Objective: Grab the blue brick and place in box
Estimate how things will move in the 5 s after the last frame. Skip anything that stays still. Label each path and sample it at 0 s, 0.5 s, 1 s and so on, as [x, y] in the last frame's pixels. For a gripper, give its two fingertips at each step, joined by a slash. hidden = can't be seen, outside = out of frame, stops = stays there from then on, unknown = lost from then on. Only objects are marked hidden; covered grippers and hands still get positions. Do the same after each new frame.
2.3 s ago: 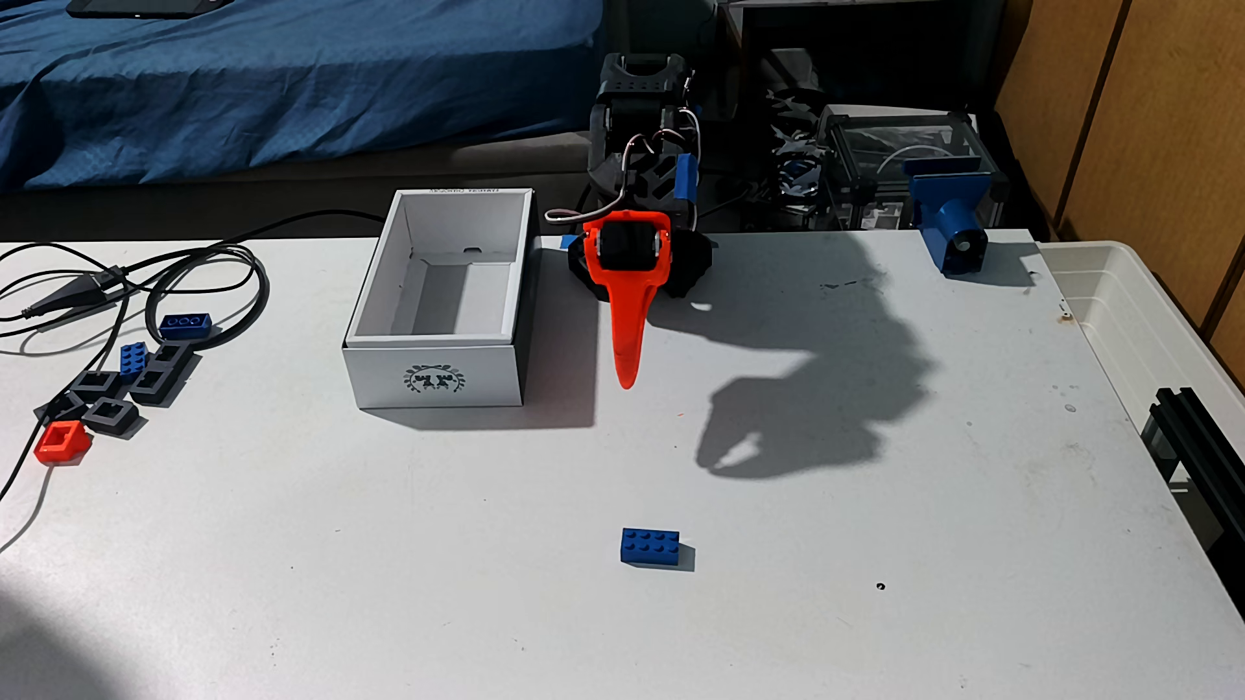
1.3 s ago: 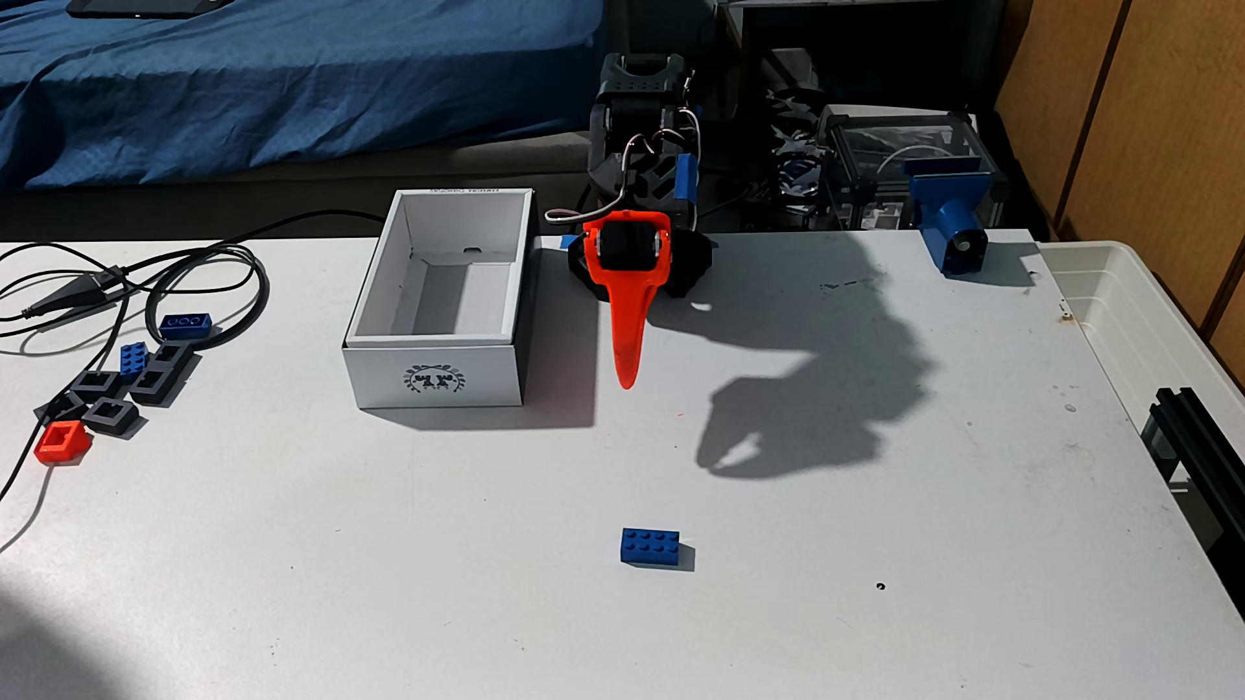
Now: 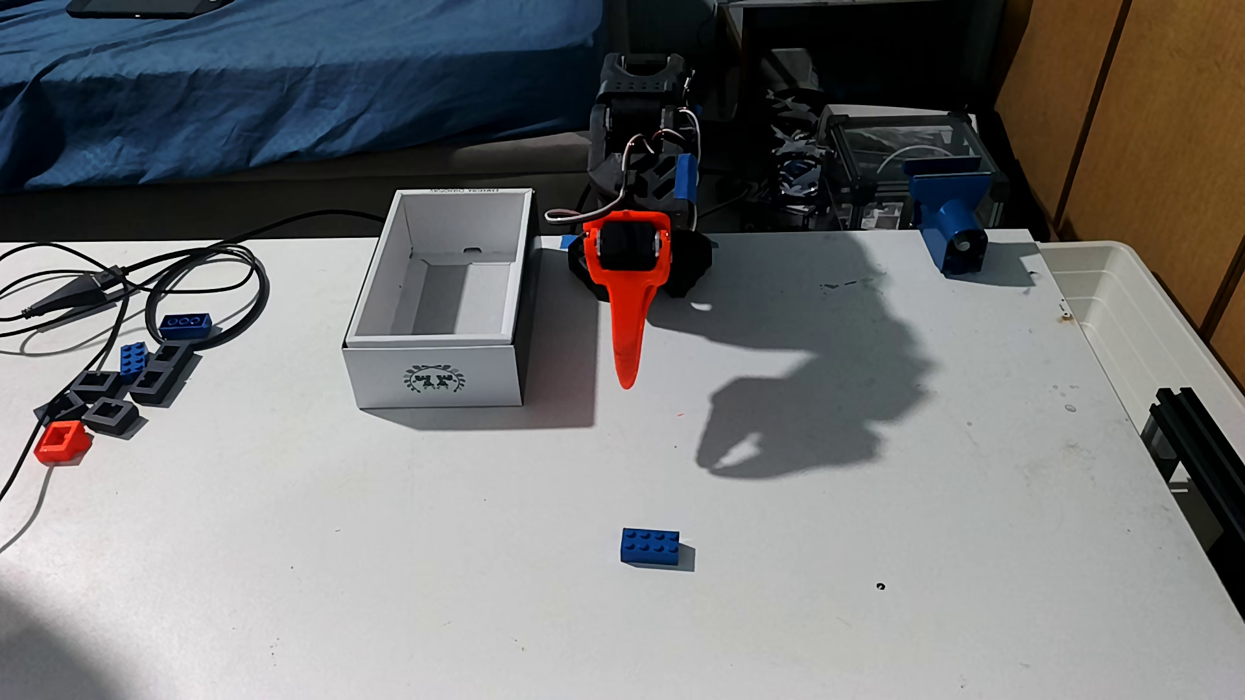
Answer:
gripper: [627, 387]/[627, 387] [627, 387]/[627, 387] [627, 387]/[627, 387] [627, 387]/[627, 387] [627, 387]/[627, 387] [627, 387]/[627, 387] [634, 383]/[634, 382] [585, 335]/[585, 335] [574, 316]/[574, 316] [564, 327]/[564, 327] [556, 407]/[556, 407]

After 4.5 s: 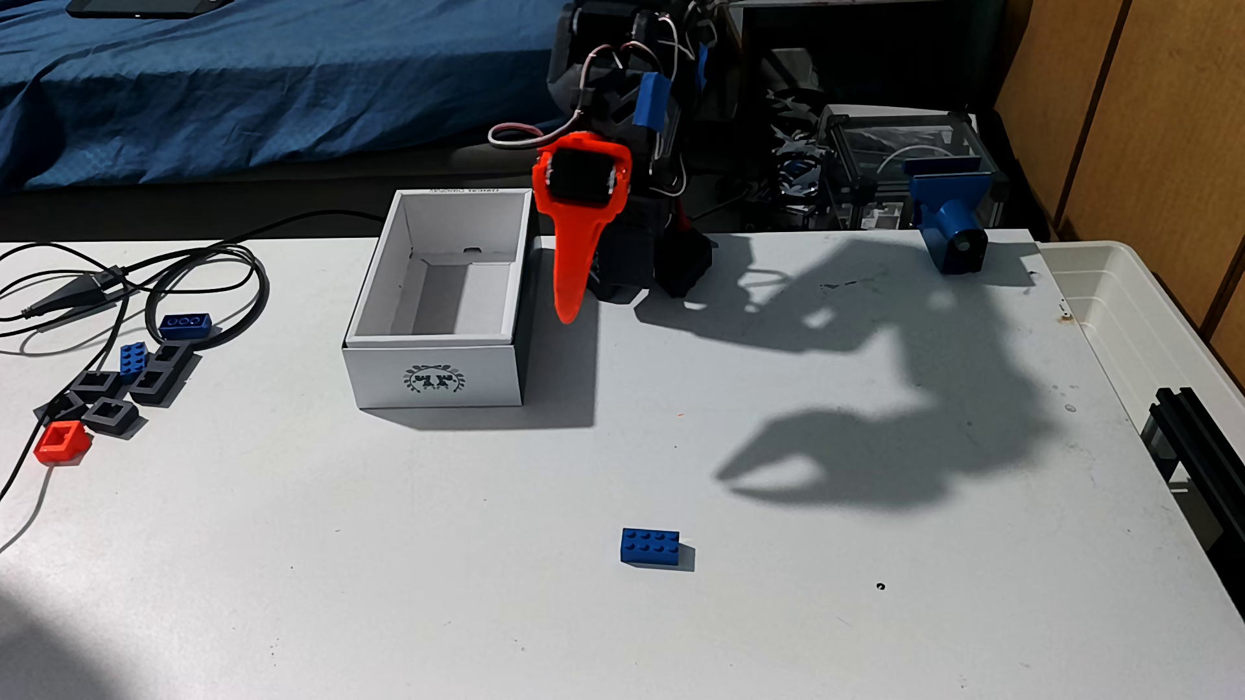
gripper: [564, 327]/[564, 327] [556, 407]/[556, 407] [593, 466]/[593, 467] [647, 520]/[647, 521] [668, 533]/[667, 534] [667, 533]/[665, 549] [667, 535]/[662, 569] [667, 535]/[662, 570] [658, 533]/[652, 568] [655, 518]/[649, 555] [655, 507]/[649, 544]

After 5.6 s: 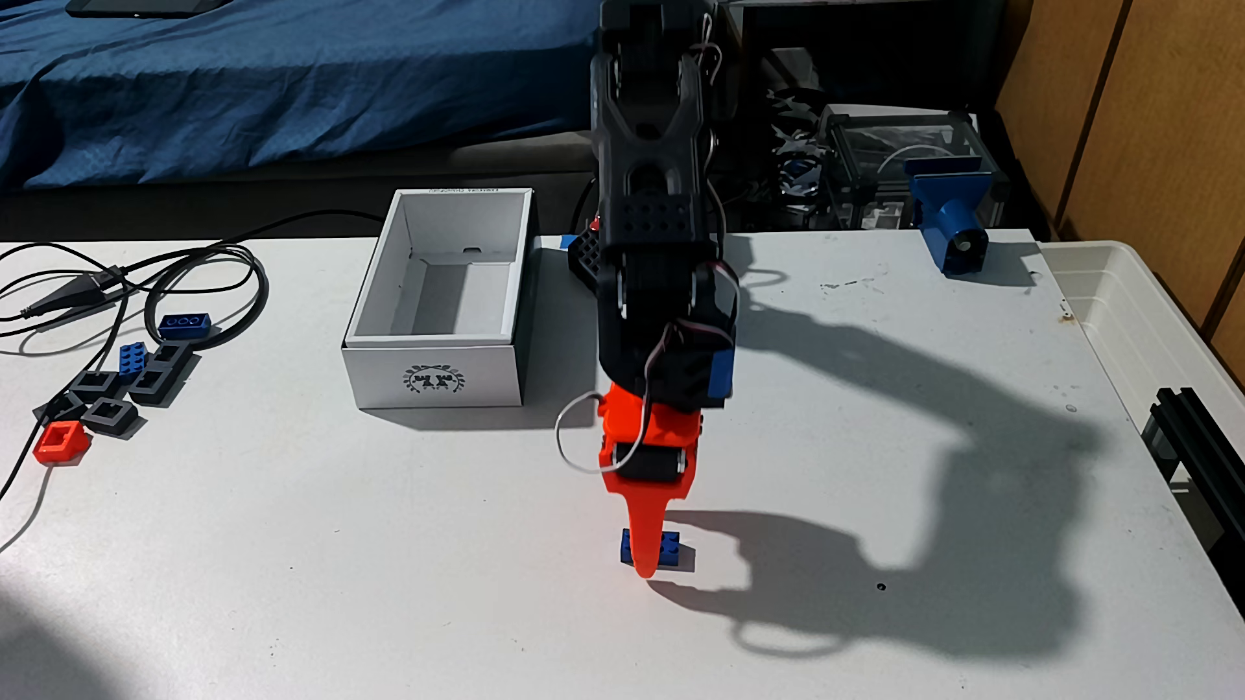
blue brick: [650, 546] [650, 546] [645, 524] [638, 496] [580, 432] [508, 332] [457, 279] [434, 278] [429, 323] [428, 346] [428, 346]
gripper: [655, 524]/[649, 562] [655, 536]/[649, 576] [656, 537]/[654, 547] [645, 495]/[643, 505] [587, 435]/[584, 445] [514, 339]/[510, 347] [455, 280]/[451, 286] [436, 273]/[432, 280] [427, 287]/[419, 299] [428, 287]/[414, 307] [435, 262]/[420, 282]

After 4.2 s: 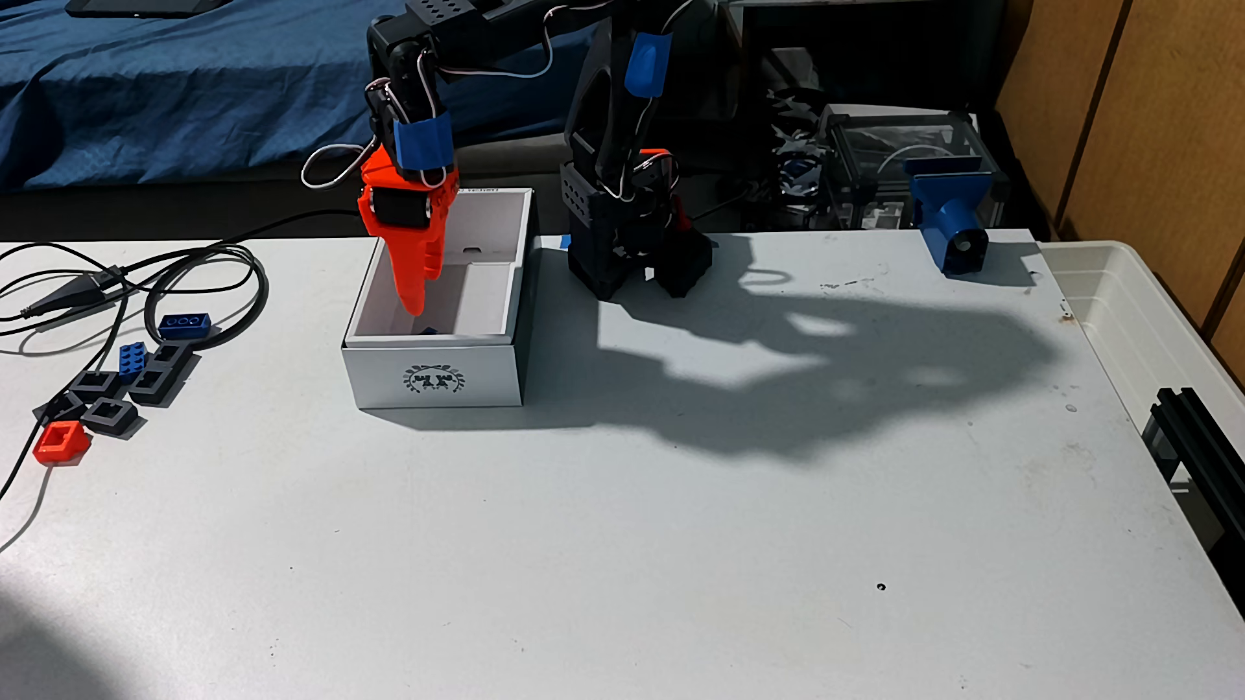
gripper: [427, 287]/[414, 306] [430, 274]/[416, 294] [455, 278]/[439, 298] [526, 348]/[513, 366] [557, 406]/[546, 426] [560, 440]/[545, 455] [583, 445]/[570, 458] [625, 403]/[620, 409] [621, 392]/[621, 390] [621, 386]/[623, 384] [620, 385]/[622, 380]

